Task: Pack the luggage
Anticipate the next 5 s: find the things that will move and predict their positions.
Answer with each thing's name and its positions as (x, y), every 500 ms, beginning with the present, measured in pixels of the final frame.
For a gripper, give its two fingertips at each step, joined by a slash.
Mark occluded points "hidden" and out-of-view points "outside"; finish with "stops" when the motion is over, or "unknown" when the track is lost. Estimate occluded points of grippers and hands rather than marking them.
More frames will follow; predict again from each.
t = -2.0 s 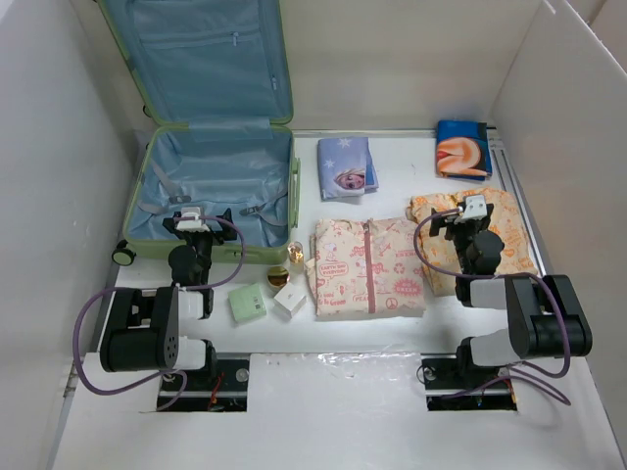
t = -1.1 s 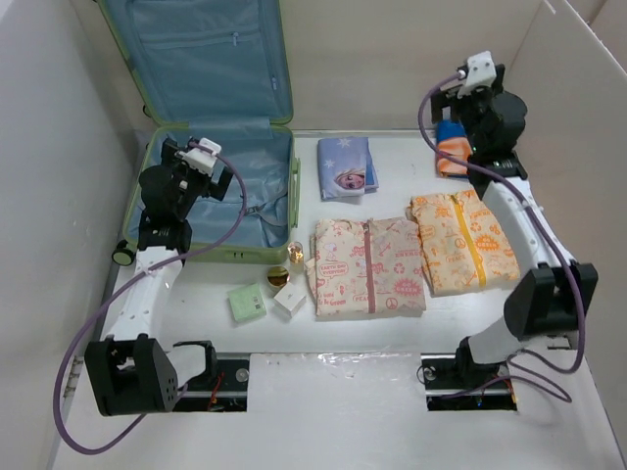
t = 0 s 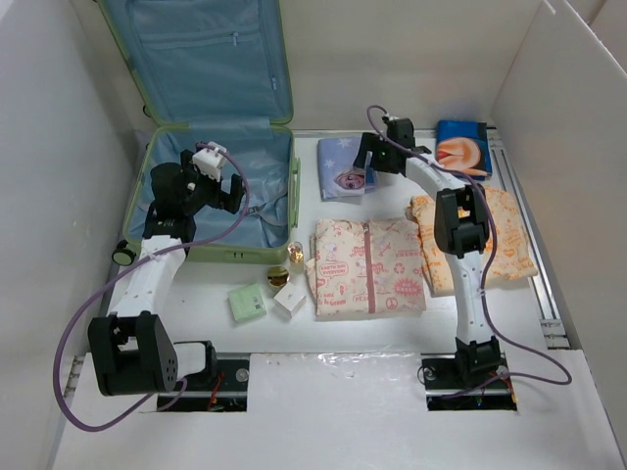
lavender Elsa print cloth: (346, 167) (340, 168) (348, 166) (353, 138) (335, 122) (315, 121) (279, 133) (232, 187) (270, 151) (244, 182) (247, 184)
robot's left gripper: (212, 170)/(245, 187) (217, 172)/(246, 188) (261, 163)/(271, 172) (293, 150)/(308, 160) (301, 144)/(308, 149) (306, 145)/(306, 145) (263, 136)/(265, 136) (235, 184)/(237, 184) (266, 150)/(268, 151) (226, 202)/(227, 202) (229, 195)/(232, 196)
robot's right gripper: (355, 165)/(378, 169) (357, 173)/(357, 173) (357, 152)/(358, 153) (358, 130)/(359, 130) (333, 106)/(334, 105) (321, 110)/(321, 109) (322, 152)/(332, 144) (336, 167)/(349, 161) (345, 163)/(360, 156) (349, 161)/(365, 153) (350, 163)/(368, 155)

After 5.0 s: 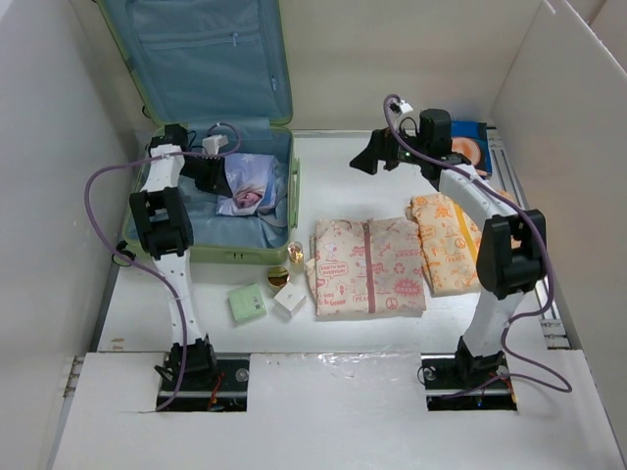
blue and orange cloth: (463, 150) (463, 150) (463, 150) (463, 150) (461, 150) (428, 163) (401, 171) (396, 173) (389, 169) (379, 154) (366, 147)
robot's left gripper: (230, 194)/(233, 195) (224, 177)/(248, 182) (202, 117)/(234, 133) (225, 87)/(259, 107) (245, 104)/(276, 121) (250, 107)/(280, 123) (256, 112)/(285, 128) (258, 113)/(286, 129) (265, 117)/(289, 132) (308, 144)/(328, 157) (322, 140)/(337, 141)
robot's right gripper: (351, 163)/(368, 155) (400, 149)/(428, 148) (476, 114)/(509, 116) (471, 162)/(498, 168) (471, 162)/(480, 167) (450, 174)/(452, 175) (411, 166)/(432, 173) (399, 173)/(420, 176) (396, 182)/(398, 182) (386, 149)/(387, 149) (372, 124)/(373, 123)

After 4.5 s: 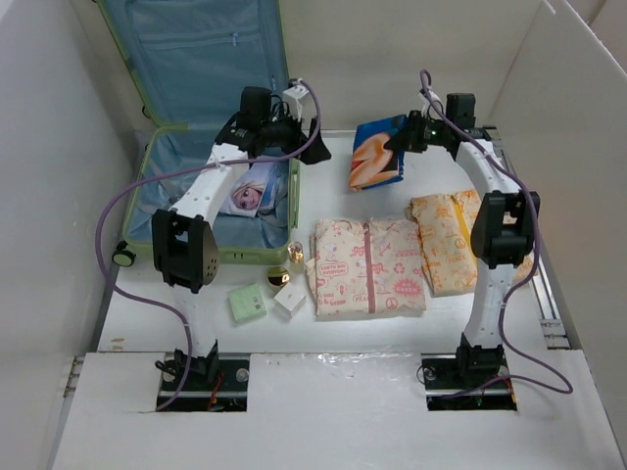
blue and orange cloth: (378, 153) (365, 146) (351, 139) (312, 142) (250, 161) (202, 174) (195, 168) stops
robot's left gripper: (310, 142)/(330, 155) (322, 138)/(337, 139) (332, 136)/(336, 135) (315, 136)/(317, 136) (201, 166)/(204, 167) (185, 165)/(188, 166) (183, 161)/(186, 162) (165, 160)/(194, 163) (160, 112)/(199, 124) (282, 180)/(302, 213) (301, 225)/(306, 261)
robot's right gripper: (385, 146)/(386, 146) (370, 124)/(371, 123) (353, 128)/(354, 127) (344, 148)/(351, 145) (325, 173)/(338, 169) (331, 178)/(345, 173) (334, 177)/(349, 172) (355, 172)/(379, 167) (384, 179)/(415, 170) (350, 213)/(375, 195) (364, 225)/(390, 207)

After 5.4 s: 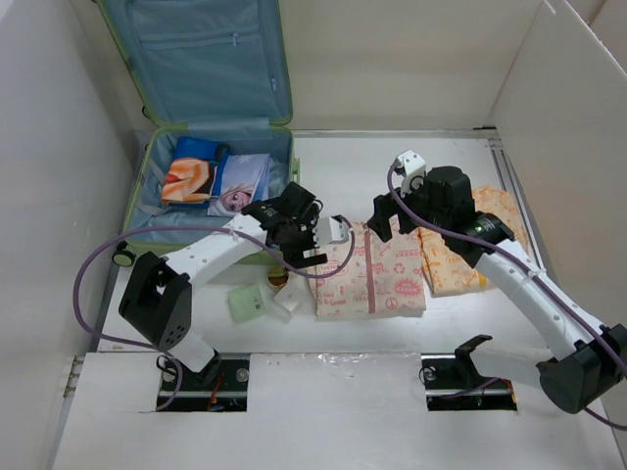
gold-capped bottle: hidden hidden hidden hidden hidden (277, 193) (273, 188) (271, 184) stops
robot's left gripper: (297, 231)/(302, 263) (300, 244)/(302, 255) (304, 228)/(307, 238) (303, 171)/(310, 181) (265, 153)/(275, 161) (275, 180)/(283, 185) (276, 169)/(285, 175) (253, 142)/(282, 152) (267, 157)/(269, 157) (279, 168)/(280, 169) (268, 135)/(273, 137)
robot's right gripper: (368, 222)/(395, 204) (370, 221)/(398, 204) (369, 213)/(397, 195) (365, 207)/(393, 189) (349, 179)/(373, 162) (354, 175)/(377, 162) (364, 176)/(387, 164) (364, 175)/(387, 163) (364, 181)/(388, 170) (365, 182)/(389, 170) (359, 187)/(383, 174)

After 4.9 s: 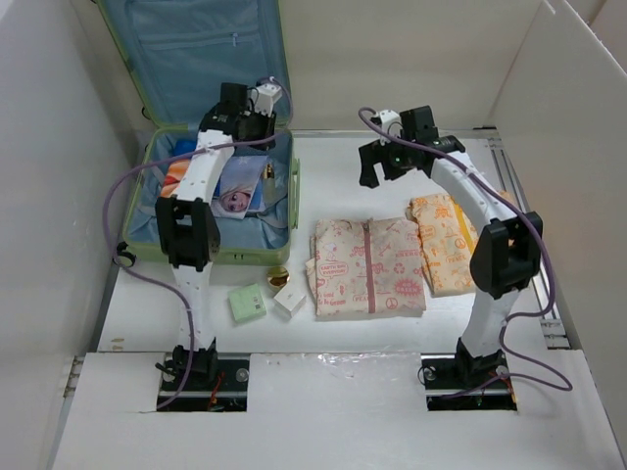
robot's left gripper: (271, 142)/(275, 144) (288, 234)/(292, 254) (295, 251)/(282, 286) (313, 272)/(292, 305) (302, 278)/(285, 309) (304, 277)/(297, 296) (311, 222)/(312, 243) (272, 180)/(281, 197) (265, 205)/(271, 221) (264, 219)/(269, 235) (269, 213)/(271, 231)
robot's right gripper: (361, 183)/(385, 171) (357, 210)/(382, 191) (346, 232)/(369, 210) (346, 235)/(370, 213) (351, 236)/(376, 214) (353, 238)/(379, 216) (368, 211)/(396, 193) (368, 189)/(394, 172) (365, 184)/(390, 167) stops

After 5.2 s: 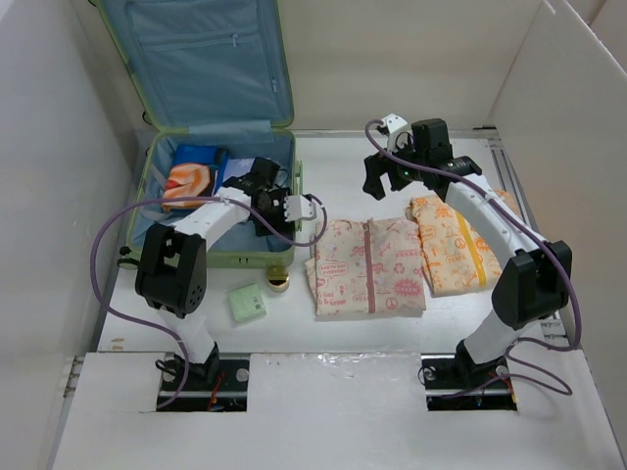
round gold-lidded jar: (278, 278) (278, 278) (278, 278) hidden hidden hidden hidden hidden (222, 235) (226, 236) (232, 238)
robot's left gripper: (271, 212)/(273, 231) (268, 180)/(277, 213) (273, 190)/(279, 222) (296, 272)/(274, 303) (293, 263)/(270, 285) (293, 268)/(280, 283) (306, 224)/(305, 246) (221, 208)/(235, 223) (215, 229)/(229, 240) (216, 230)/(234, 246) (208, 186)/(233, 210)
robot's right gripper: (364, 188)/(388, 172) (366, 186)/(390, 169) (369, 195)/(394, 177) (359, 215)/(384, 196) (362, 220)/(387, 201) (363, 220)/(388, 201) (362, 220)/(388, 201) (353, 205)/(376, 186) (351, 183)/(372, 168) (348, 183)/(368, 169) (354, 185)/(375, 170)

